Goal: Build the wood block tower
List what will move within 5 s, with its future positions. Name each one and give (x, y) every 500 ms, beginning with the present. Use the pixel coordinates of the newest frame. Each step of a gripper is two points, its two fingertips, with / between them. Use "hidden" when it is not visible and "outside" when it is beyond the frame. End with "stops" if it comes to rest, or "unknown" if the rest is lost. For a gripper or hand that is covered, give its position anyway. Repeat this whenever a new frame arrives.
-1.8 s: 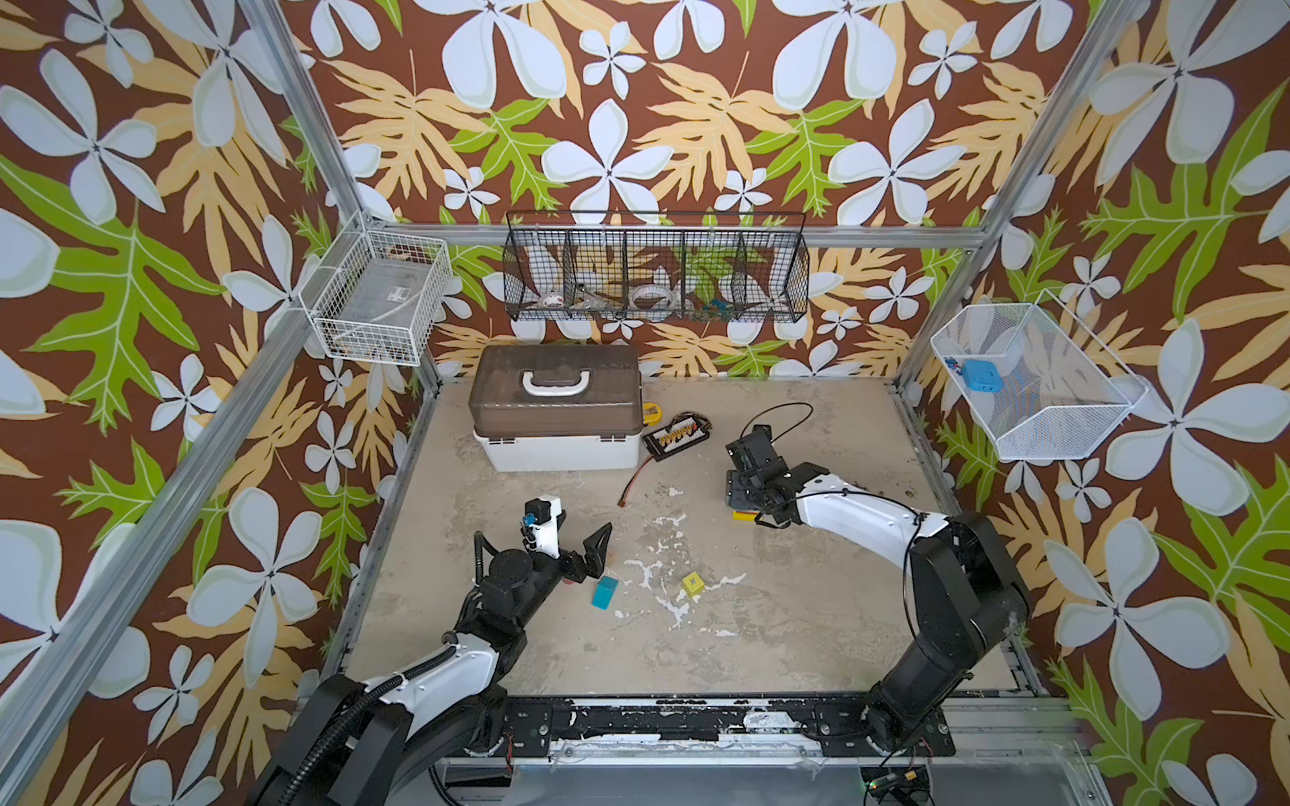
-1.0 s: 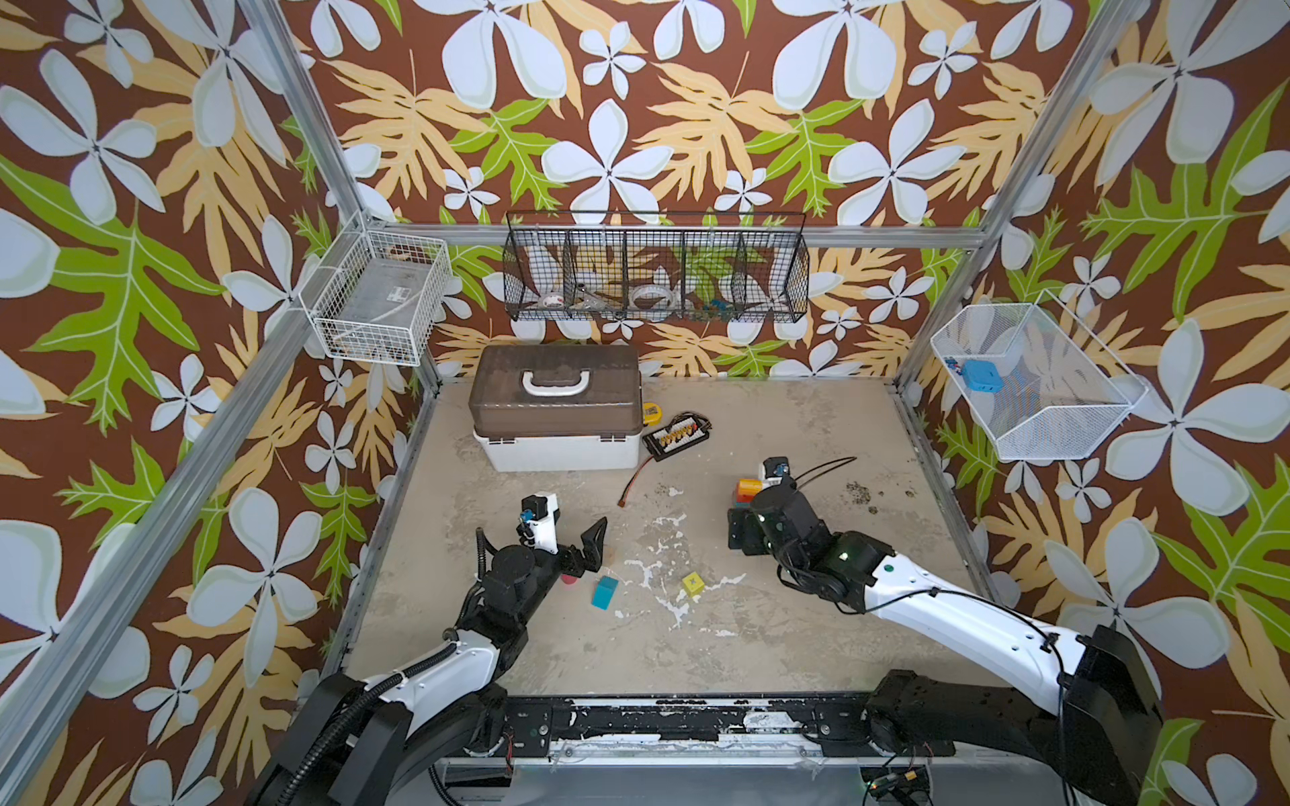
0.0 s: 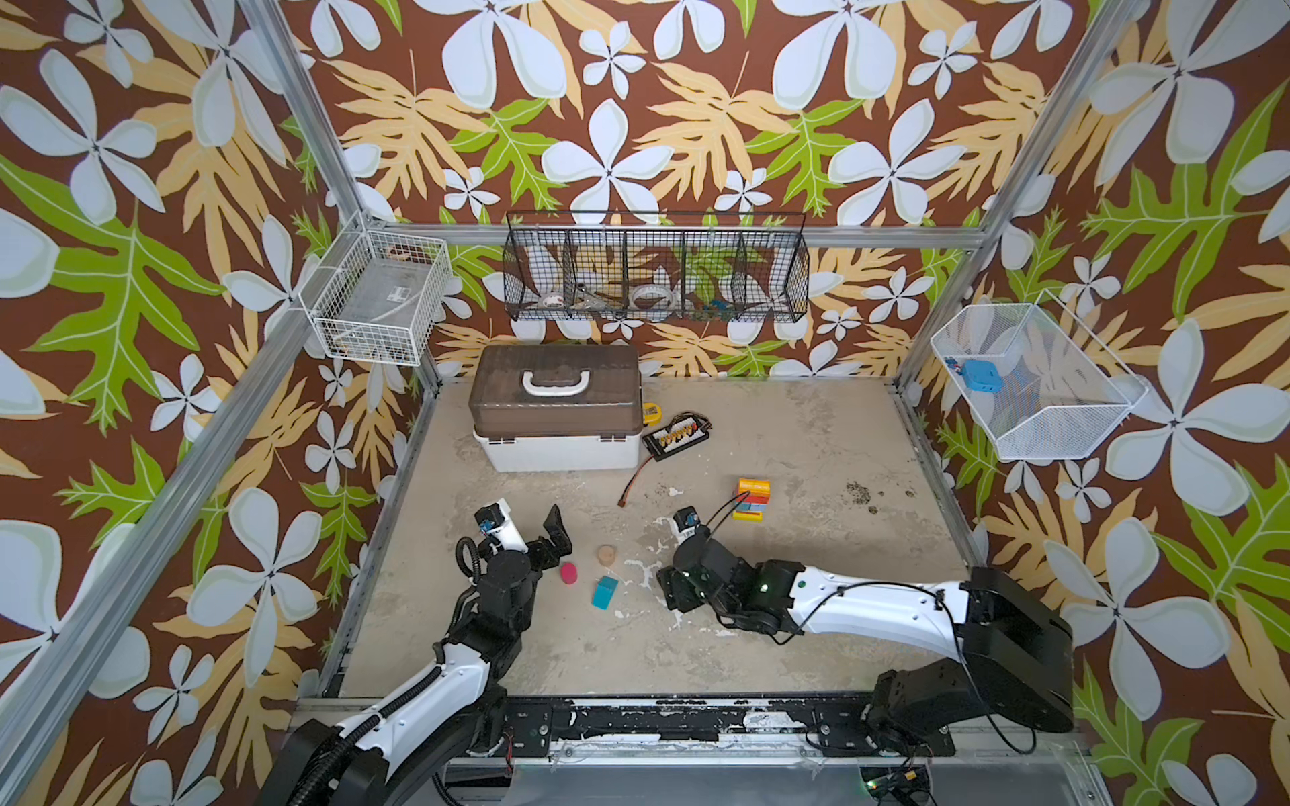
robot's right gripper: (659, 575)/(694, 562) (610, 569)/(635, 557) (597, 568)/(622, 555) (588, 562)/(609, 551) (598, 554)/(610, 547) (679, 502)/(692, 499) (759, 475)/(773, 475) stops

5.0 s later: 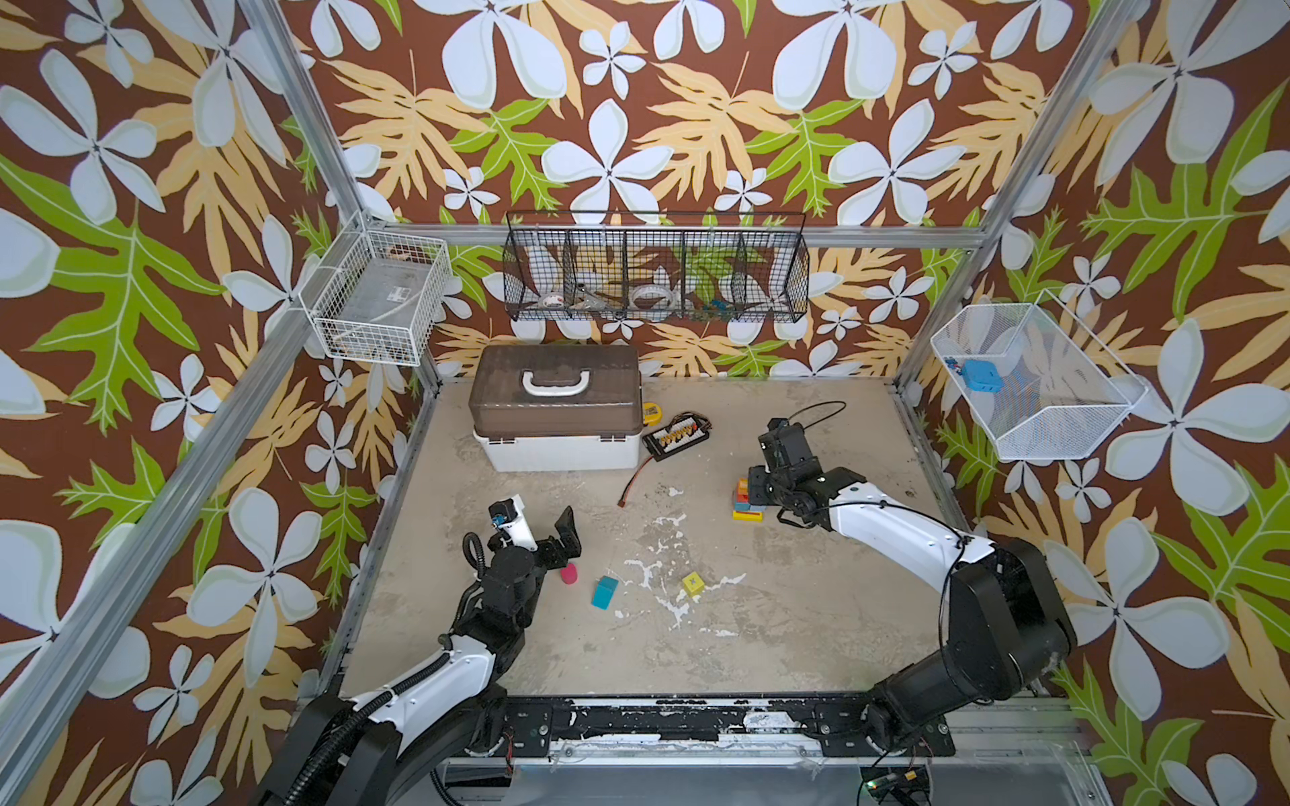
robot's left gripper: (521, 518)/(569, 509) (521, 519)/(569, 509) (521, 519)/(569, 509) (521, 519)/(569, 509) (521, 519)/(569, 510) (518, 520)/(565, 509) (503, 524)/(548, 504) (538, 568)/(580, 554) (544, 579)/(582, 566) (552, 572)/(579, 563) (562, 571)/(584, 565)
robot's right gripper: (755, 481)/(768, 481) (755, 480)/(768, 480) (754, 479)/(767, 479) (753, 477)/(770, 478) (751, 477)/(772, 478) (764, 471)/(793, 473) (796, 495)/(831, 499) (825, 511)/(866, 522) (826, 505)/(868, 520) stops

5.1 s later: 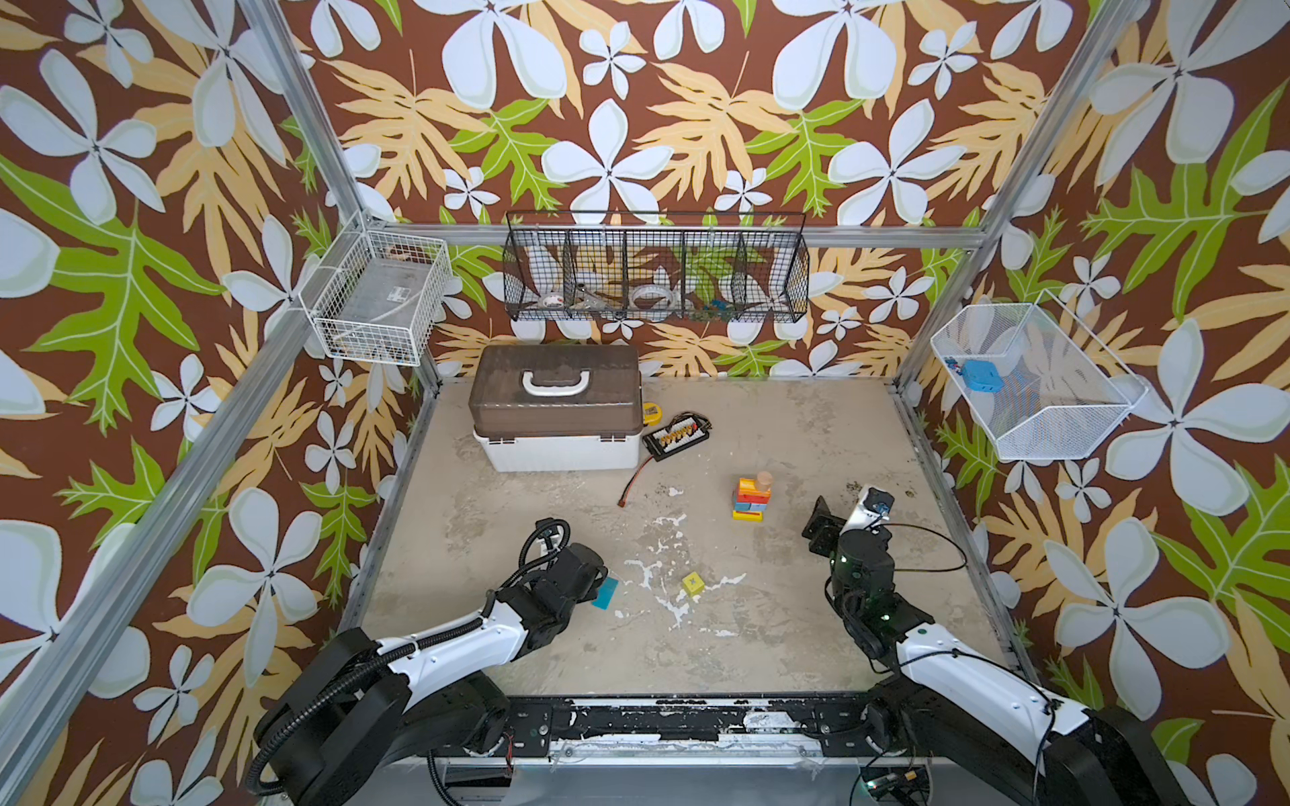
robot's left gripper: (562, 571)/(584, 565) (565, 571)/(585, 567) (569, 569)/(585, 566) (611, 509)/(627, 509) (689, 464)/(704, 471) (715, 460)/(725, 471) (731, 460)/(740, 472) (737, 466)/(745, 478) (748, 470)/(756, 481) stops

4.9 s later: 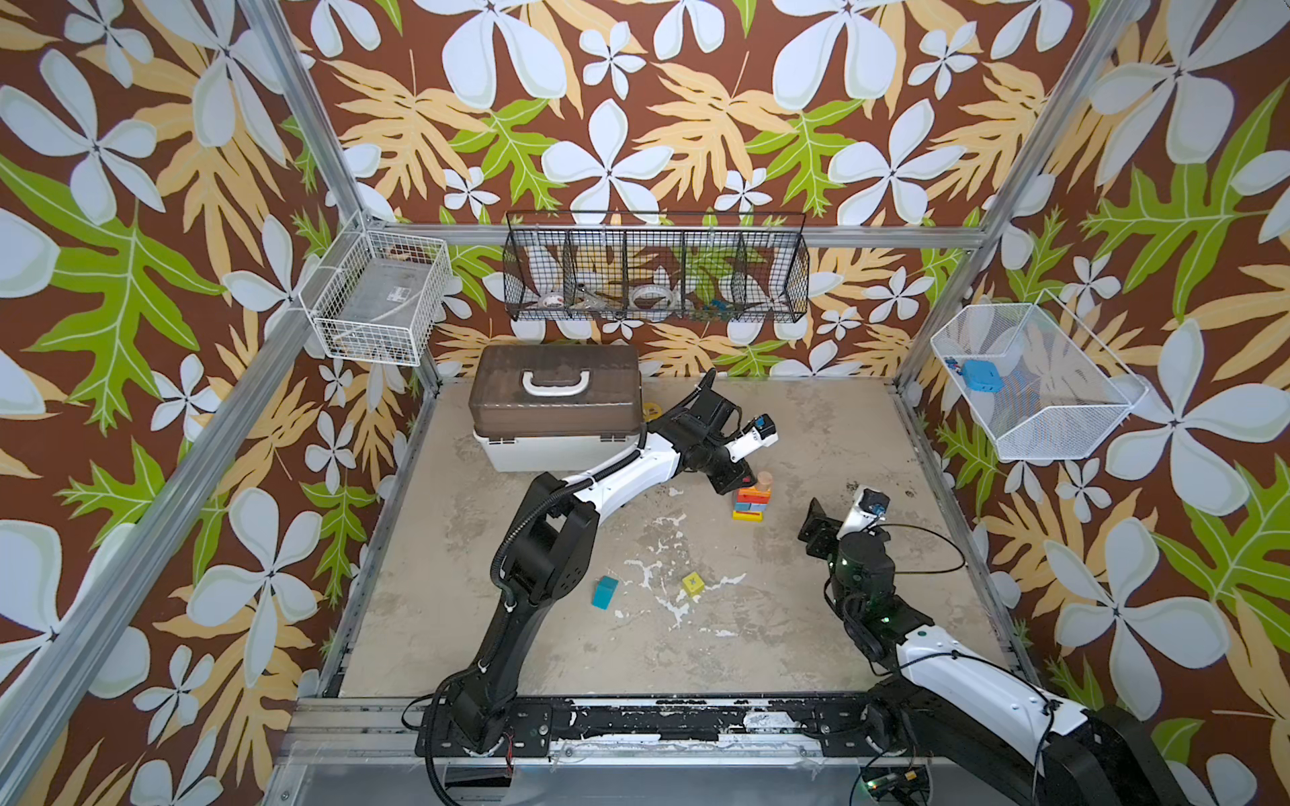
robot's left gripper: (750, 472)/(757, 484) (750, 472)/(758, 484) (751, 473)/(759, 484) (751, 473)/(759, 484) (751, 470)/(760, 484) (751, 469)/(760, 484) (751, 462)/(762, 477) (717, 454)/(733, 469) (701, 452)/(719, 456) (717, 460)/(735, 464) (724, 466)/(742, 471)
robot's right gripper: (813, 501)/(855, 513) (813, 501)/(855, 513) (813, 501)/(855, 513) (813, 501)/(855, 513) (812, 501)/(854, 513) (812, 501)/(854, 513) (811, 500)/(854, 512) (823, 485)/(862, 499) (808, 480)/(839, 492) (794, 477)/(825, 486) (793, 478)/(824, 486)

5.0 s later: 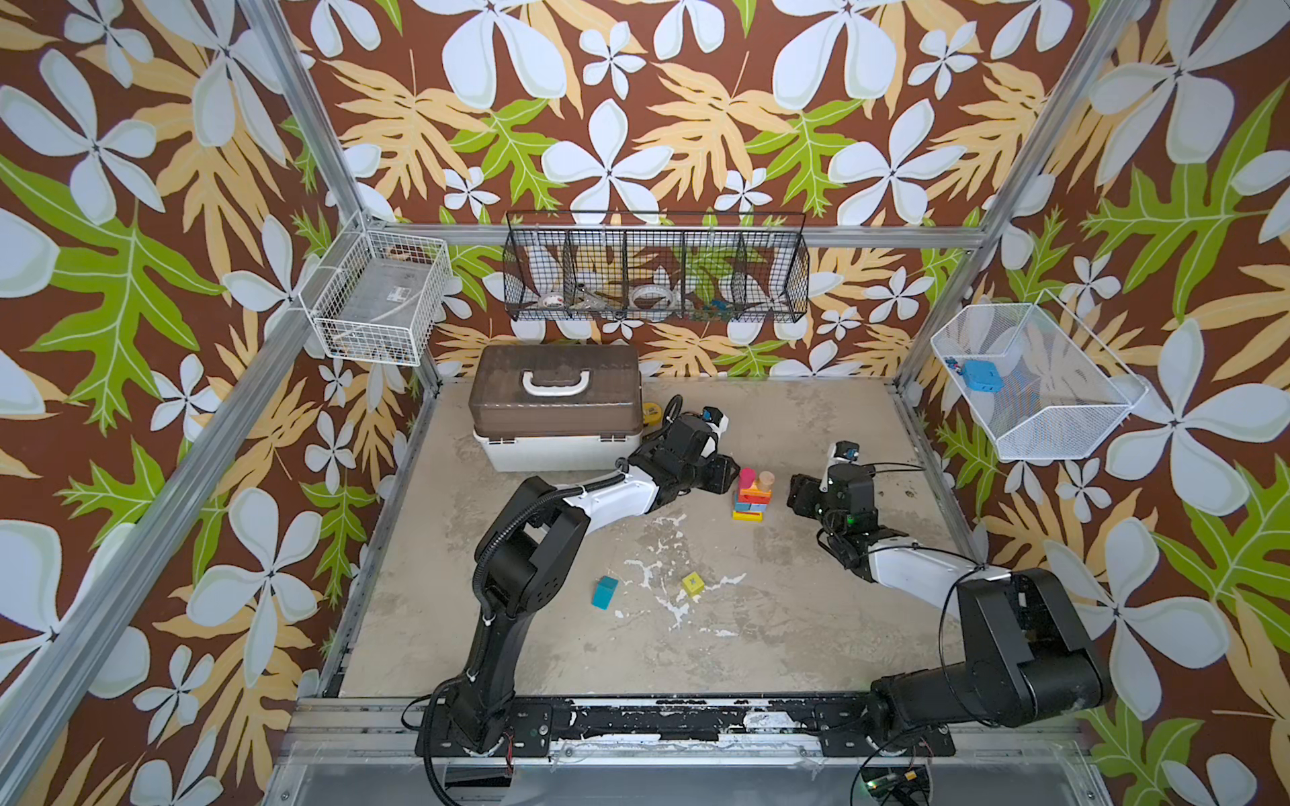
robot's right gripper: (793, 478)/(824, 486) (791, 478)/(822, 486) (787, 478)/(818, 485) (784, 479)/(813, 485) (784, 479)/(811, 485) (779, 488)/(805, 493) stops

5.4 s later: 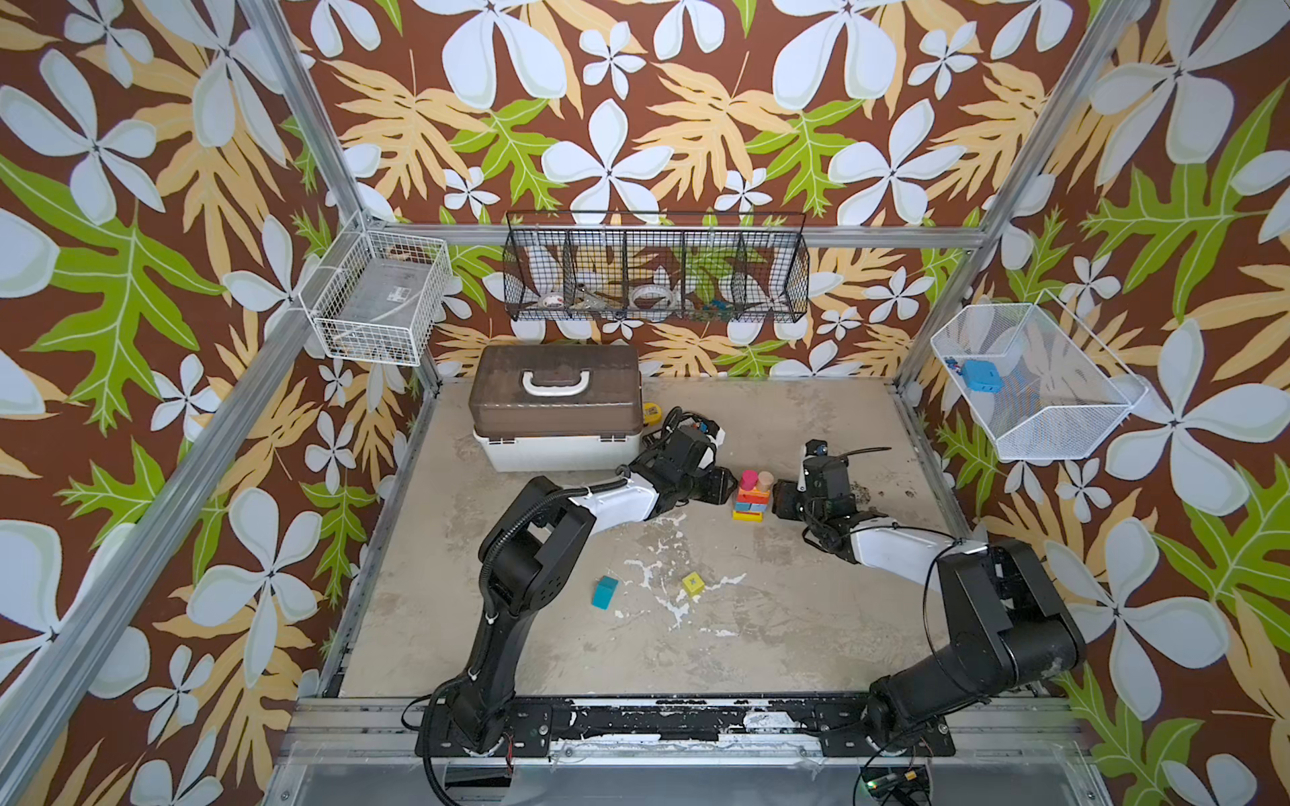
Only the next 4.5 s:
robot's left gripper: (722, 481)/(739, 485) (700, 467)/(719, 470) (536, 510)/(582, 501) (487, 547)/(536, 525) (488, 542)/(536, 519) (493, 540)/(541, 519) (495, 539)/(544, 519) (496, 538)/(545, 518) (505, 535)/(554, 520) (509, 533)/(558, 520)
robot's right gripper: (774, 488)/(801, 492) (781, 488)/(810, 494) (806, 496)/(836, 507) (729, 536)/(761, 534) (685, 582)/(720, 571) (681, 589)/(709, 577) (685, 590)/(705, 581) (686, 583)/(699, 577) (717, 528)/(732, 526) (757, 450)/(773, 451)

